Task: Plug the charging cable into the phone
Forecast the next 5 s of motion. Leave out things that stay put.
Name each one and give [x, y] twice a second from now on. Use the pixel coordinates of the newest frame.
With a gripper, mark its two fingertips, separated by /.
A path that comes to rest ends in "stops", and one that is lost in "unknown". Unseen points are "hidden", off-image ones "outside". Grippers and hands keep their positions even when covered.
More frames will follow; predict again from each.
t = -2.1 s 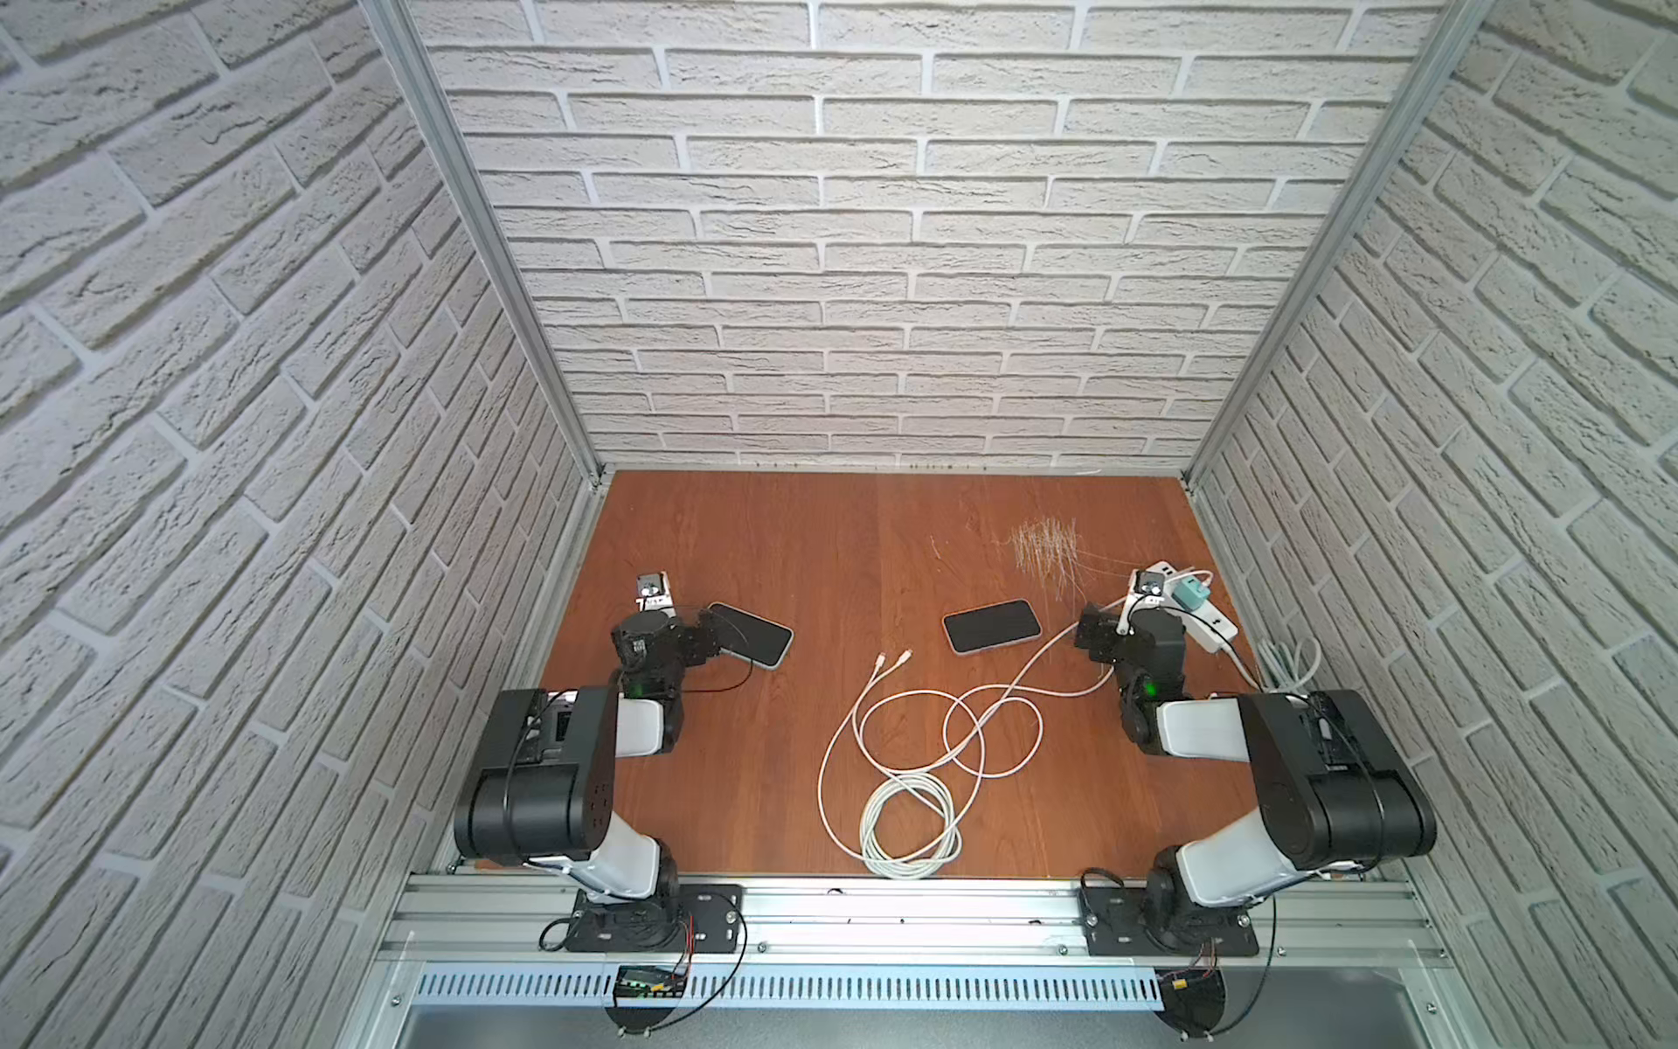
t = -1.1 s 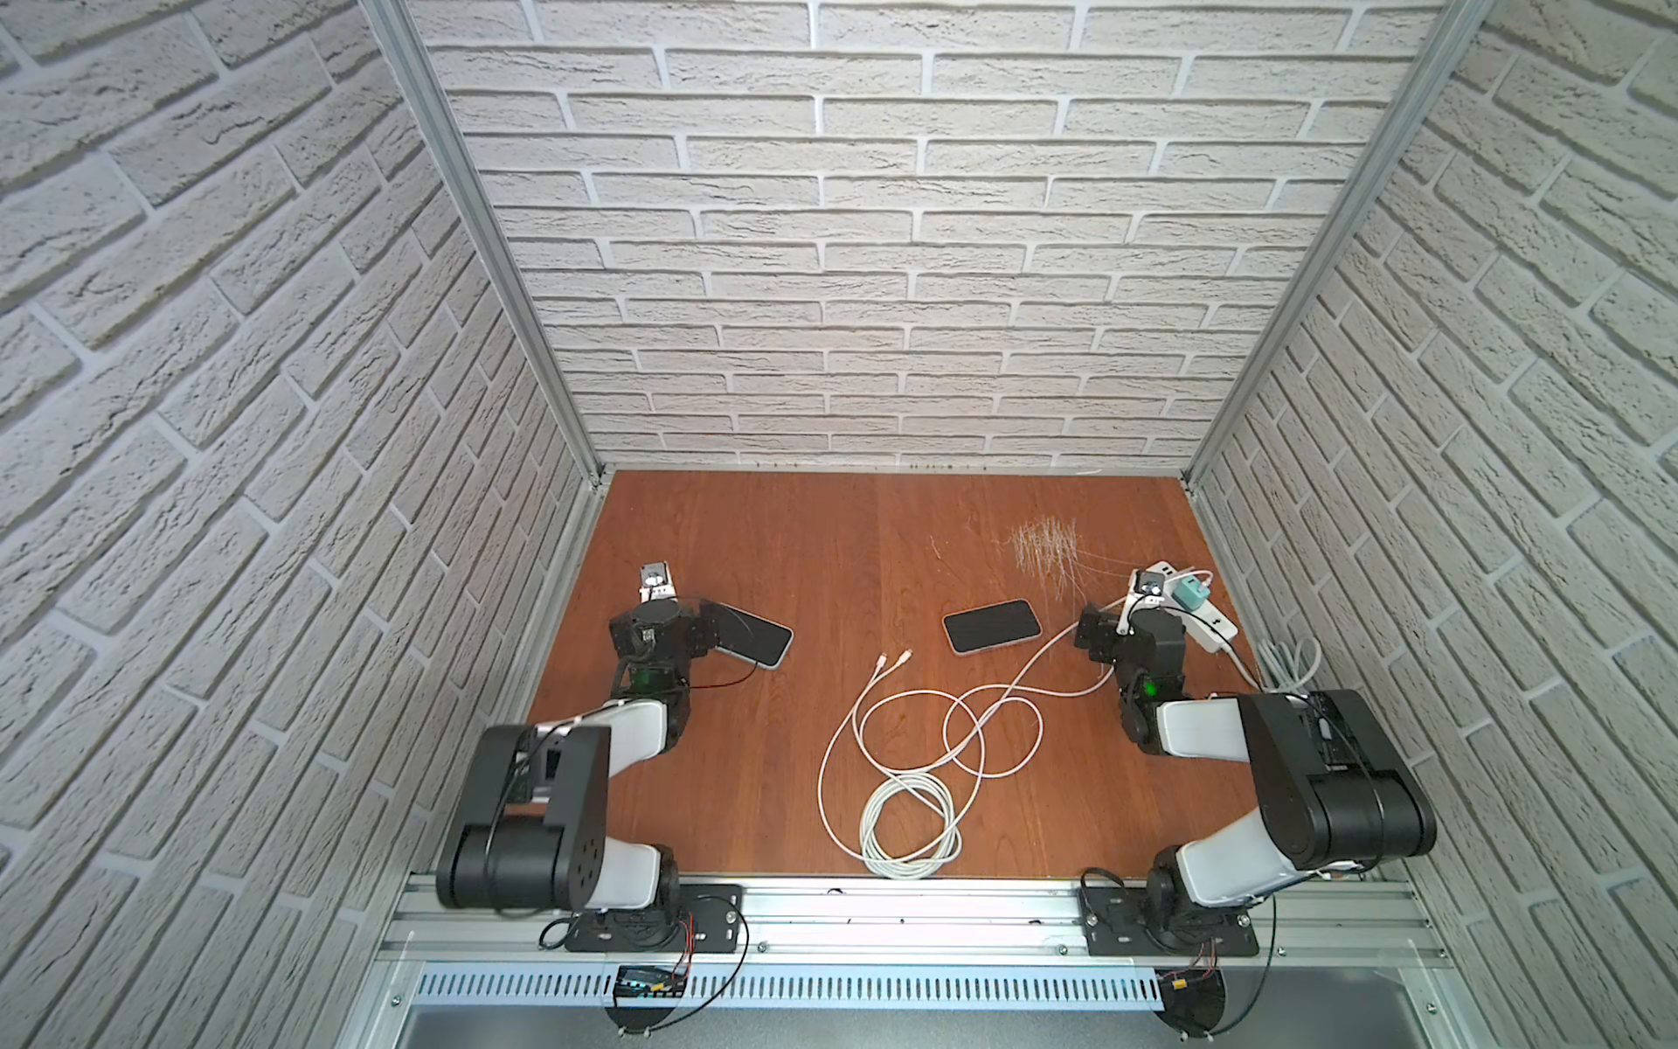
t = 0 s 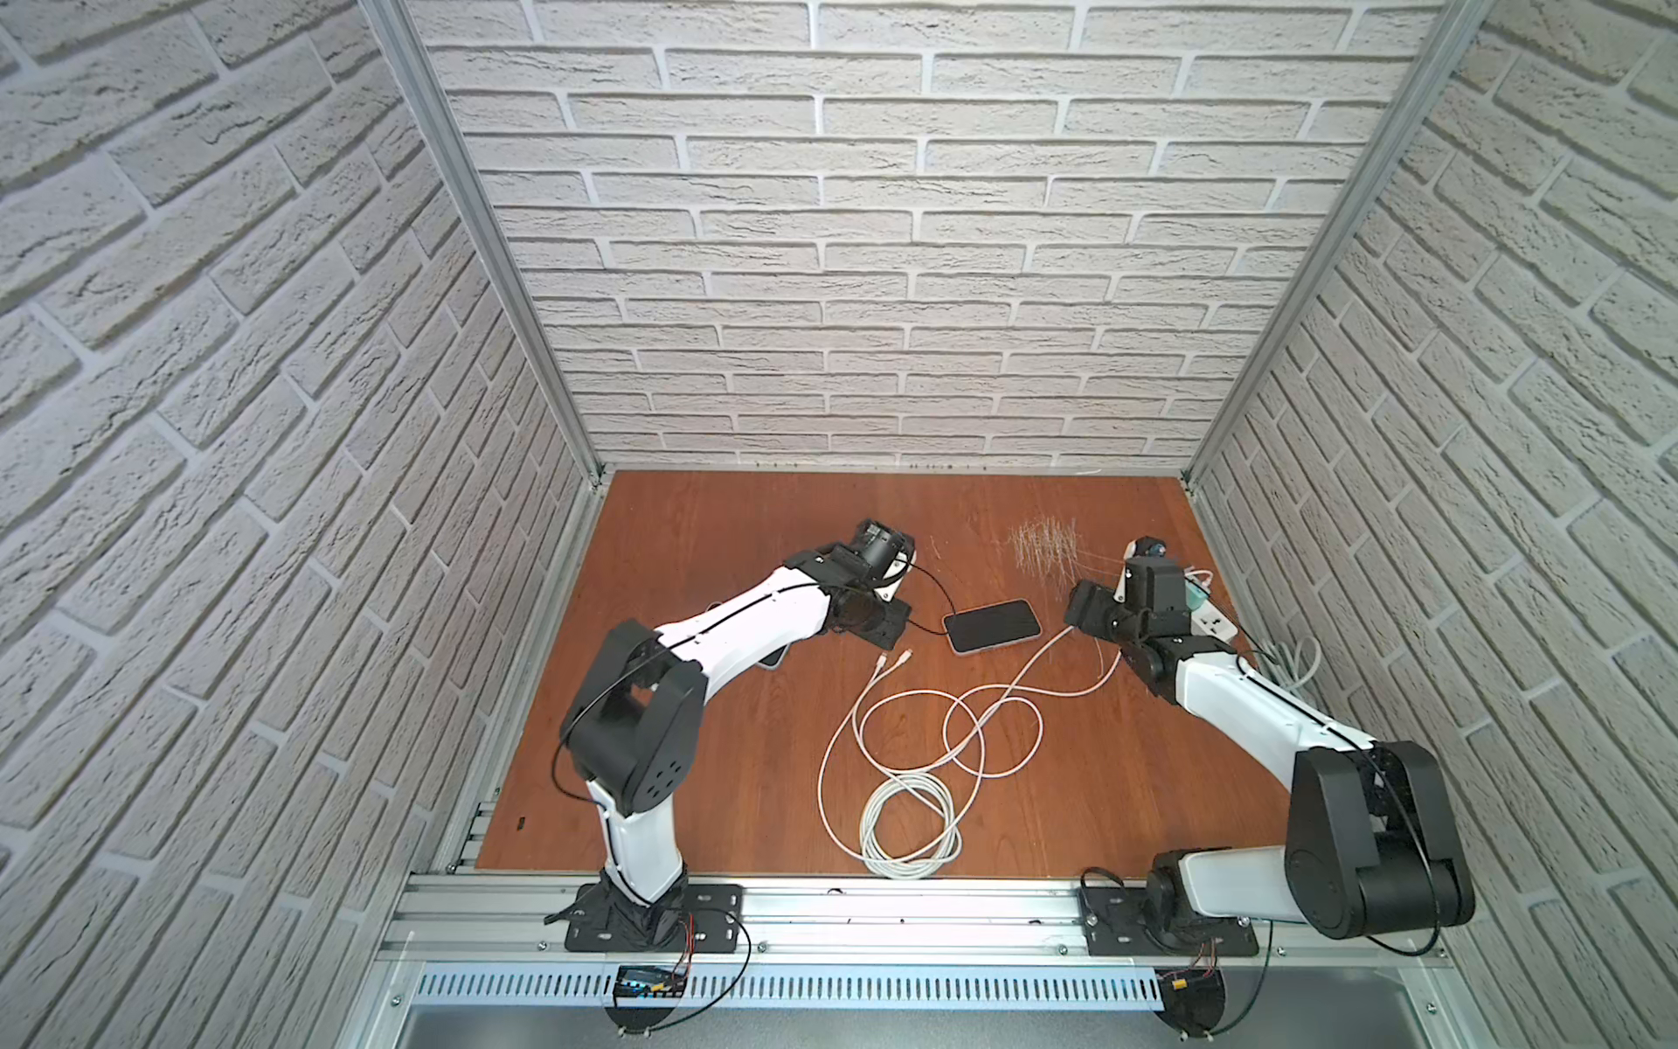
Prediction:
left gripper: [878, 640]/[899, 645] [890, 663]/[911, 667] [894, 661]/[911, 668] [895, 661]/[908, 666] [897, 661]/[905, 666] [900, 650]/[908, 655] [908, 642]/[916, 647] stops
right gripper: [1075, 590]/[1070, 619] [1072, 591]/[1064, 620] [1070, 593]/[1062, 622] [1070, 593]/[1062, 622] [1070, 593]/[1062, 622] [1065, 590]/[1059, 618] [1033, 600]/[1032, 629] [983, 620]/[986, 649] [949, 608]/[952, 637] [942, 606]/[945, 633] [941, 607]/[943, 624]

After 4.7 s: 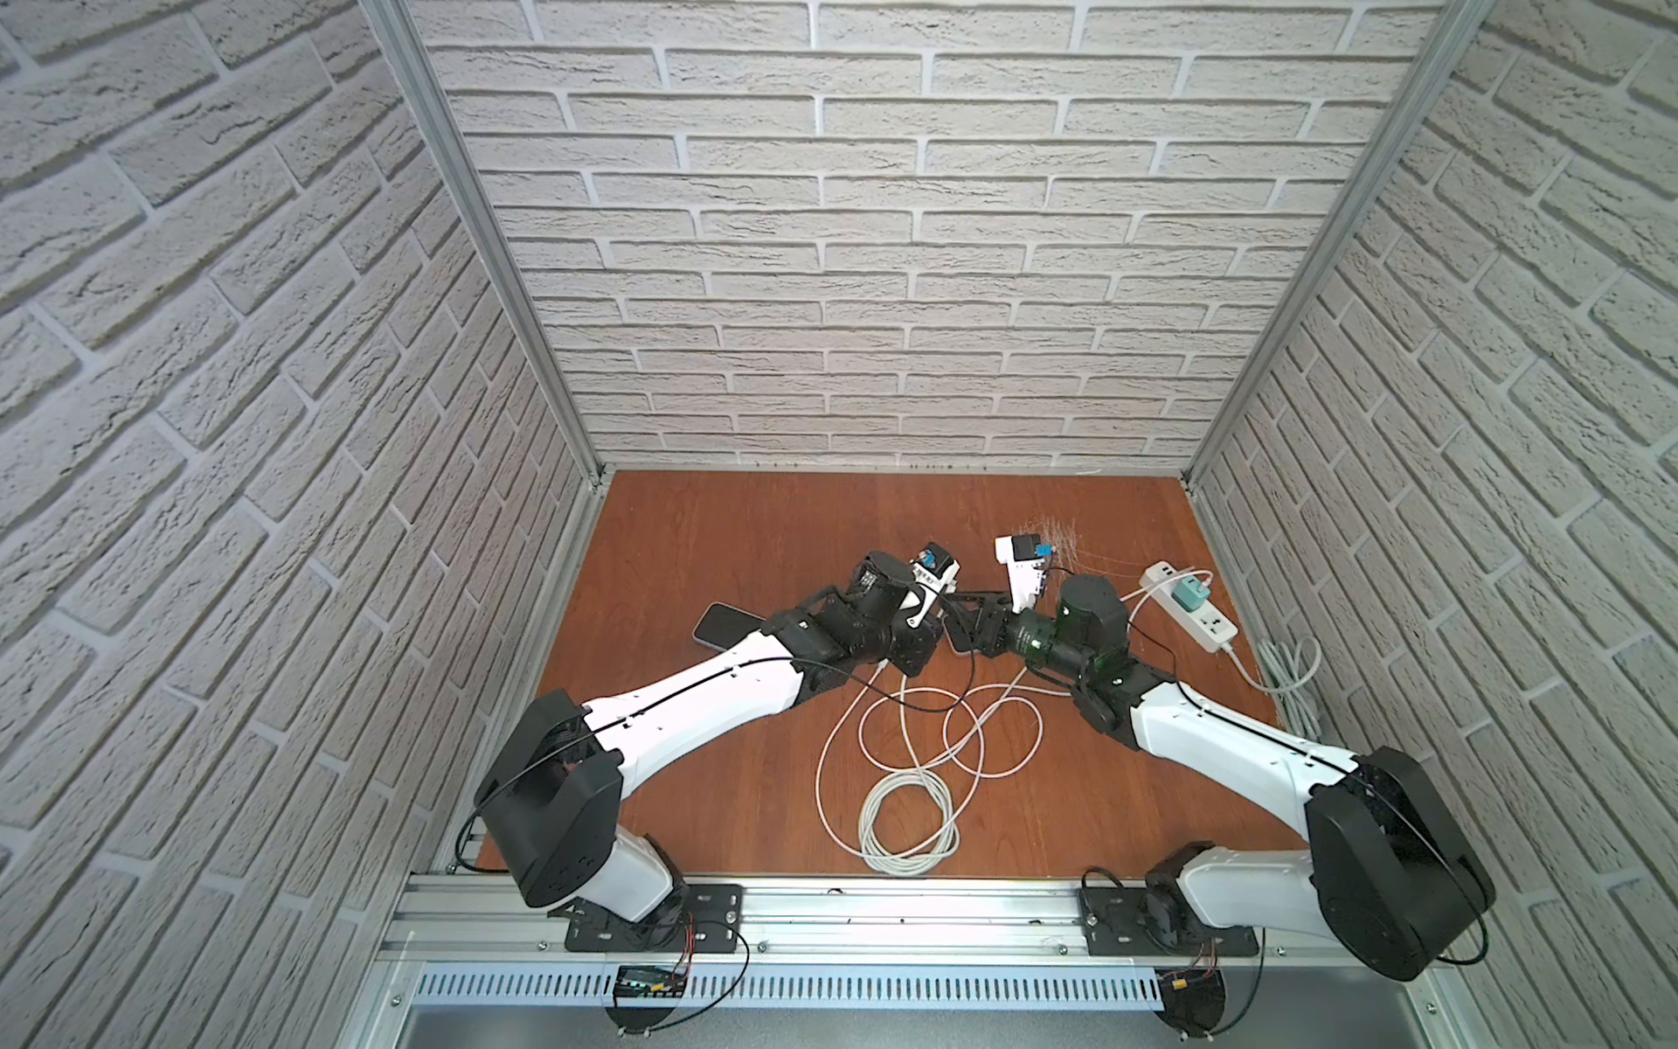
black smartphone: [991, 627] [991, 627] [991, 627] [991, 627] [991, 627] [991, 627] [991, 627] [991, 627] [991, 627] [984, 617] [963, 535]
left gripper: [920, 637]/[928, 643] [920, 637]/[930, 644] [912, 643]/[941, 656] [907, 613]/[931, 587] [957, 632]/[973, 606] [977, 645]/[978, 608] [989, 650]/[984, 607] [994, 649]/[986, 606] [996, 648]/[986, 606] [994, 636]/[979, 599] [979, 556]/[945, 541]
right gripper: [941, 606]/[944, 627] [941, 607]/[942, 622] [947, 608]/[947, 619] [1035, 640]/[1033, 648] [1057, 653]/[1054, 661] [1057, 653]/[1054, 661] [1057, 653]/[1054, 661] [1057, 653]/[1054, 661] [1057, 653]/[1054, 661] [1057, 653]/[1054, 661] [1044, 625]/[1039, 633]

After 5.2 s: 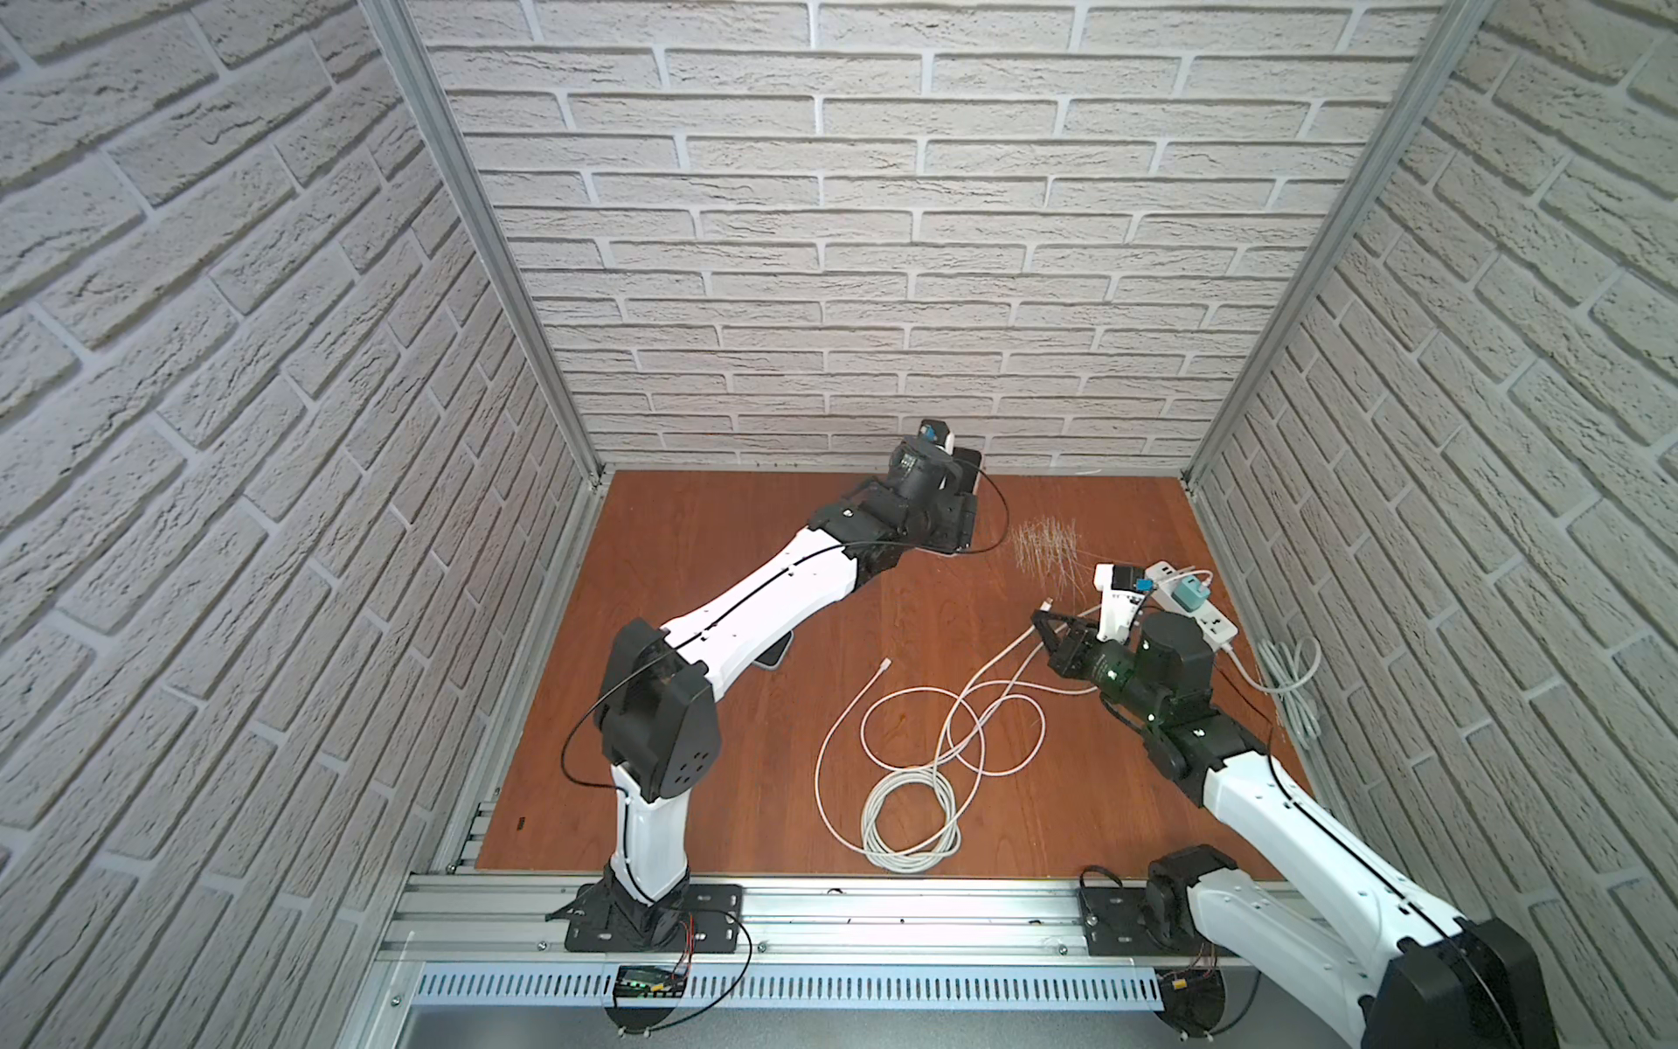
black smartphone: [954, 501] [898, 495] [899, 510] [909, 526] [922, 530] [933, 535] [944, 540] stops
left gripper: [973, 522]/[931, 517] [922, 515]/[877, 515] [922, 529]/[877, 527] [930, 544]/[886, 539] [942, 549]/[898, 542] [953, 554]/[910, 545] [962, 559]/[921, 548] stops
right gripper: [1038, 614]/[1033, 622] [960, 601]/[955, 608] [905, 617]/[902, 625] [902, 619]/[899, 627] [909, 617]/[906, 625] [916, 614]/[913, 622] [923, 611]/[920, 619] stops

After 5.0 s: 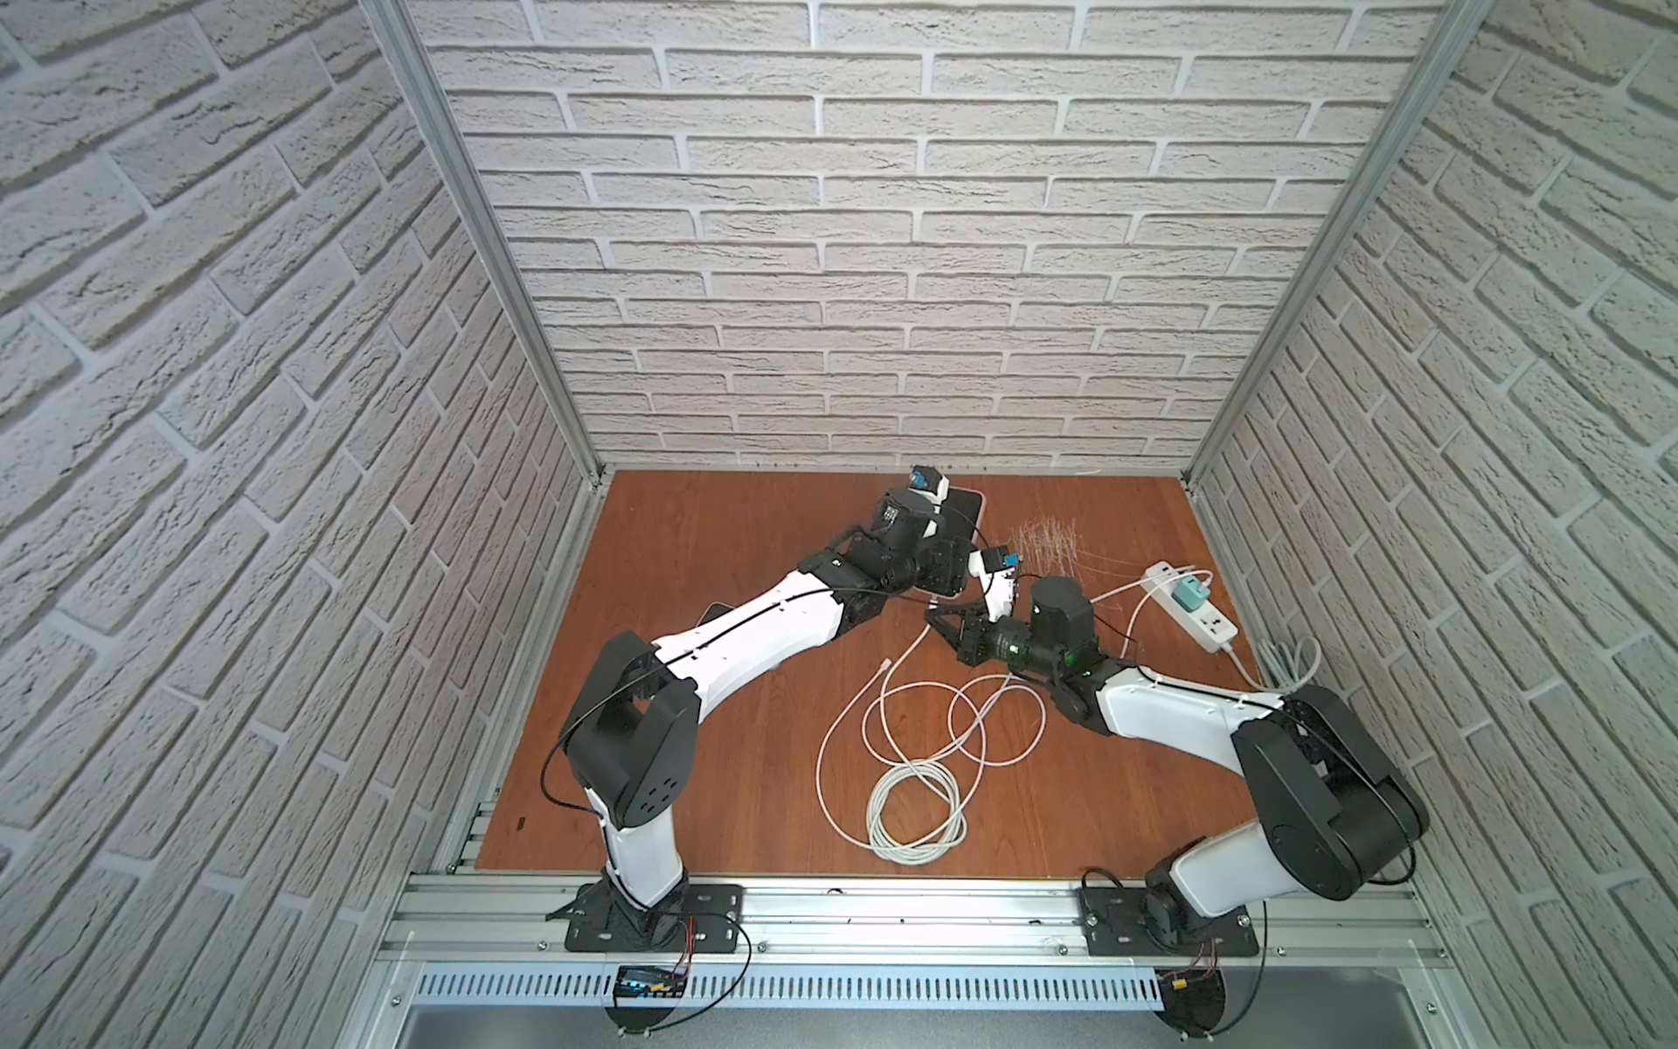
black smartphone: [954, 543] [957, 540] [959, 540] [960, 543] [962, 547] [965, 551] [968, 551] [973, 551] [978, 556] stops
left gripper: [970, 561]/[928, 551] [973, 559]/[931, 548] [975, 559]/[933, 548] [978, 561]/[936, 551] [978, 565]/[936, 555] [981, 569]/[939, 559] [983, 569]/[941, 559] [989, 569]/[947, 559] [994, 574]/[952, 564] stops
right gripper: [931, 611]/[926, 619] [933, 609]/[928, 616] [936, 608]/[931, 616] [938, 611]/[933, 619] [939, 613]/[935, 621] [944, 616]/[939, 624] [947, 616]/[941, 624] [949, 619]/[944, 627] [954, 622]/[952, 629] stops

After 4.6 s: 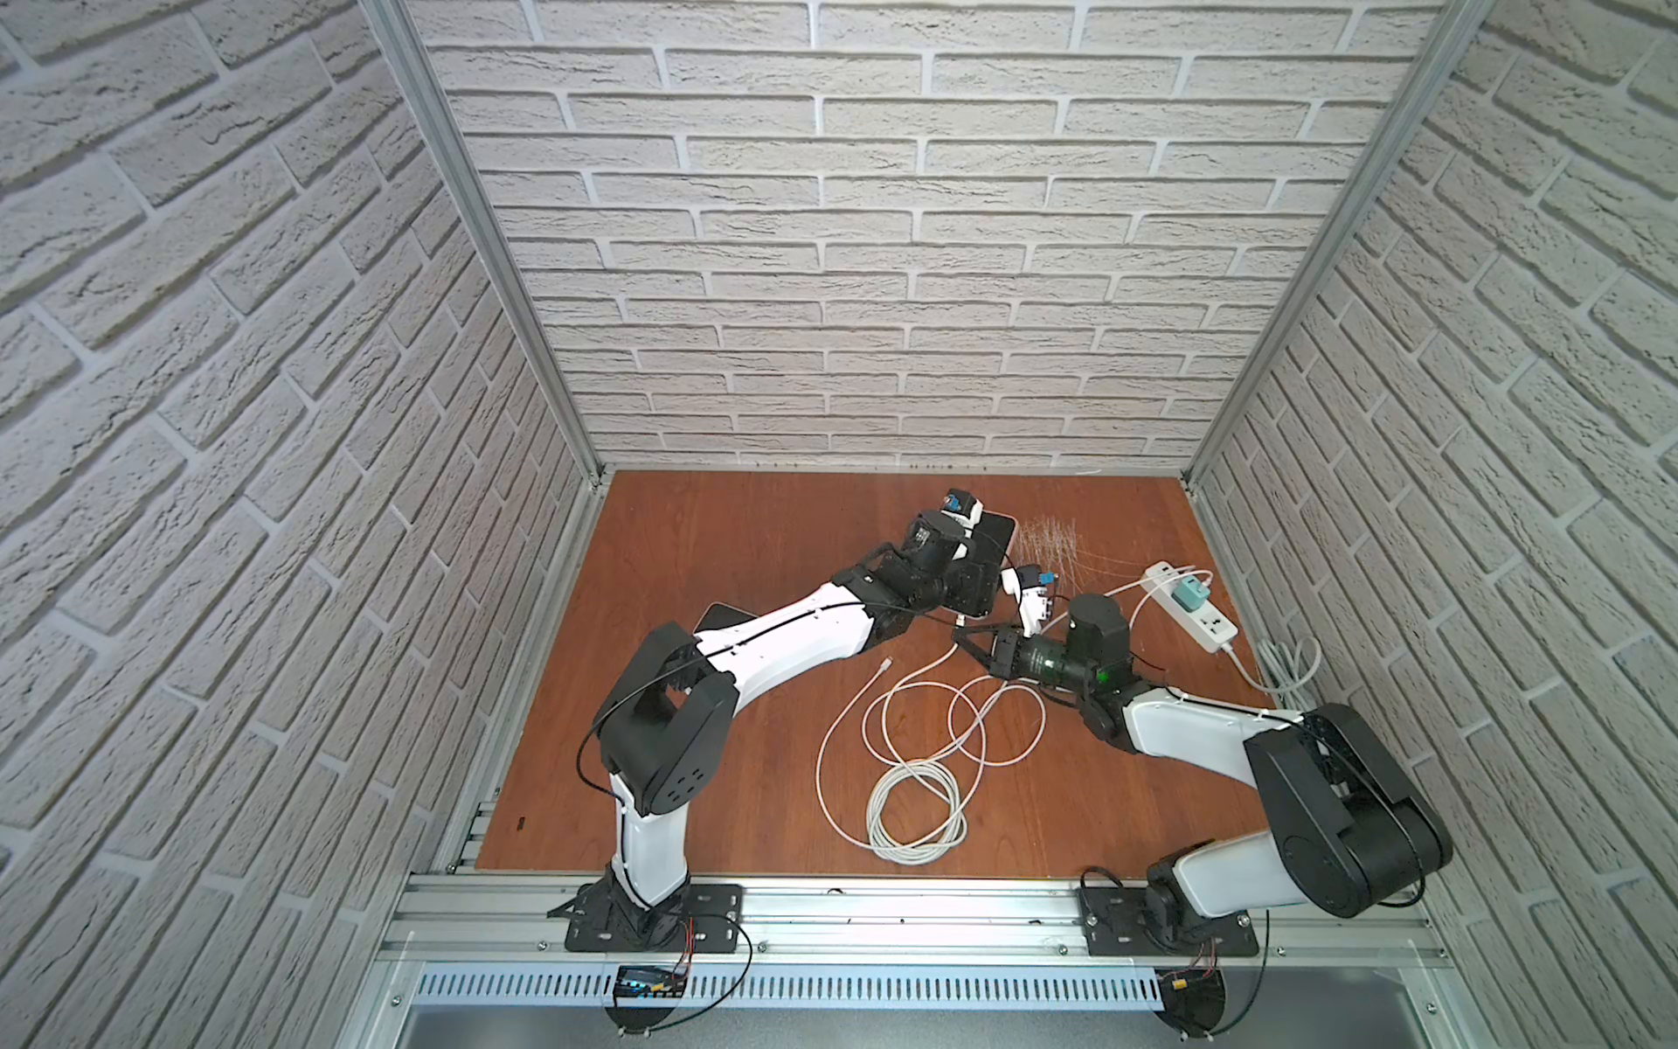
right gripper: [960, 629]/[957, 637] [960, 629]/[957, 637] [960, 629]/[957, 637] [960, 629]/[957, 637] [964, 634]/[962, 642] [967, 635]/[965, 643] [970, 637]/[967, 645] [973, 638]/[971, 646] [975, 640]/[973, 648] [979, 639]/[975, 647] [990, 629]/[995, 650]

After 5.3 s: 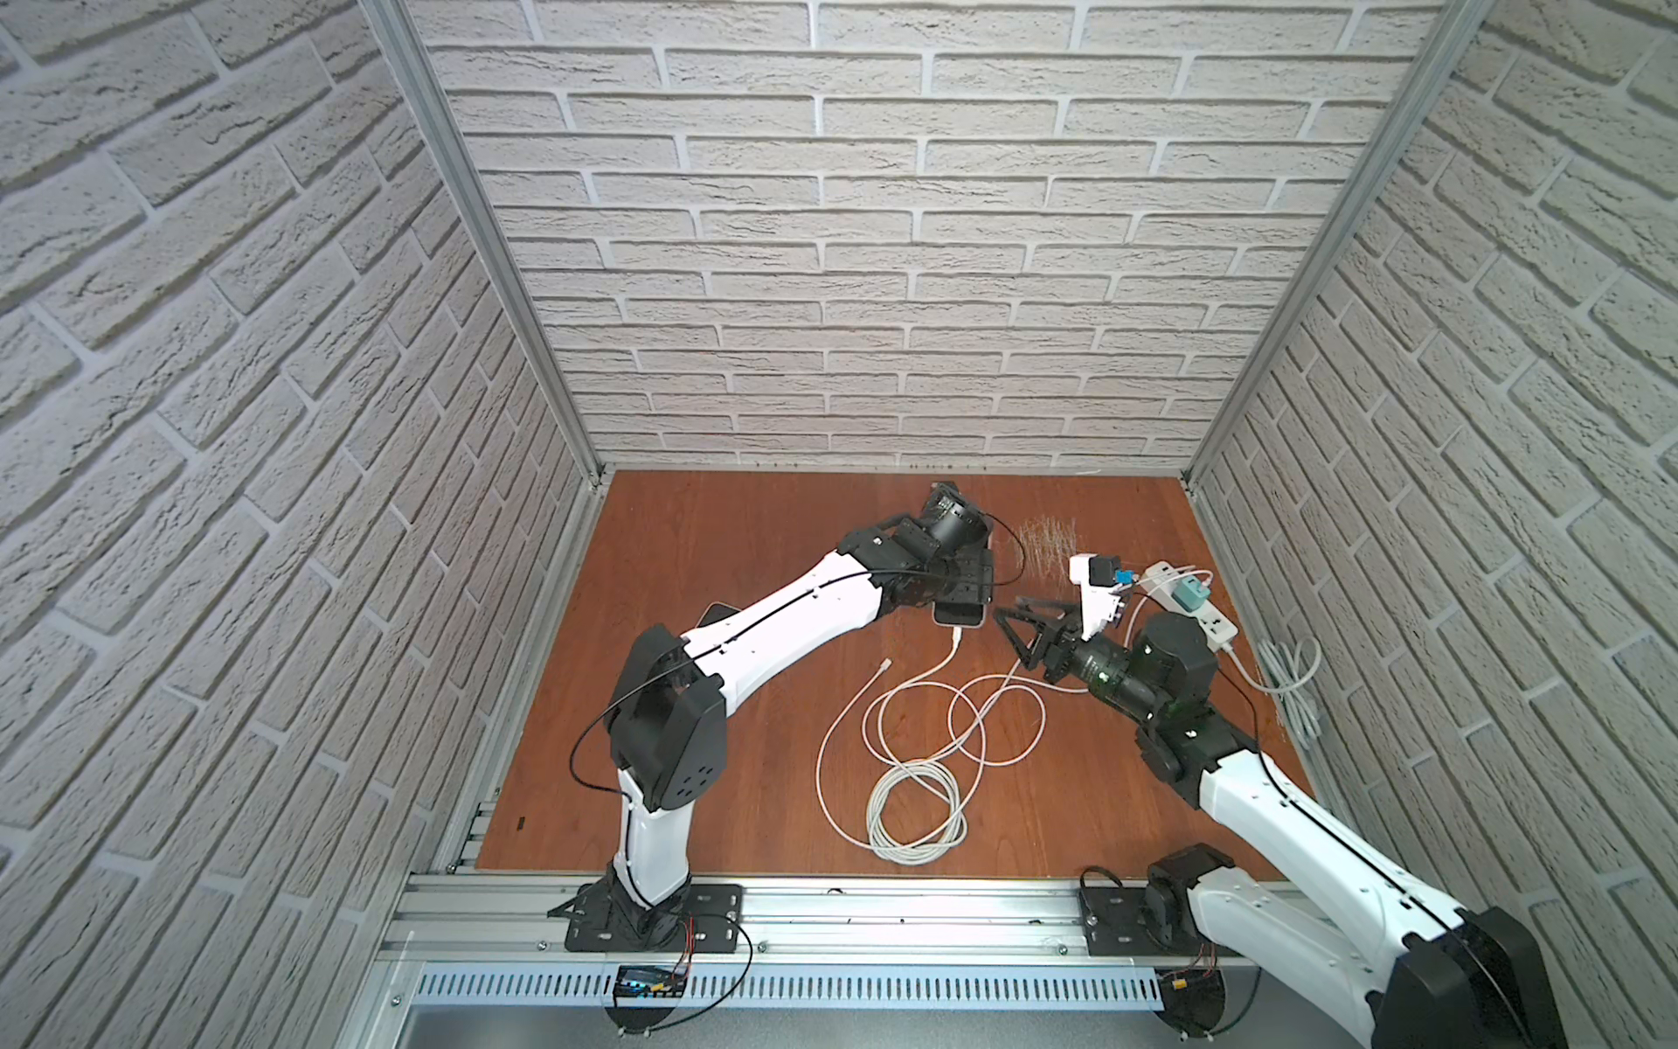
black smartphone: [965, 577] [915, 559] [900, 570] stops
left gripper: [989, 582]/[941, 580] [940, 558]/[891, 558] [926, 565]/[877, 565] [928, 569]/[880, 569] [937, 569]/[874, 569] [882, 596]/[812, 596] [873, 677]/[813, 671] [876, 687]/[836, 684] [867, 689]/[849, 684] [856, 690]/[845, 684] [835, 688]/[824, 684]

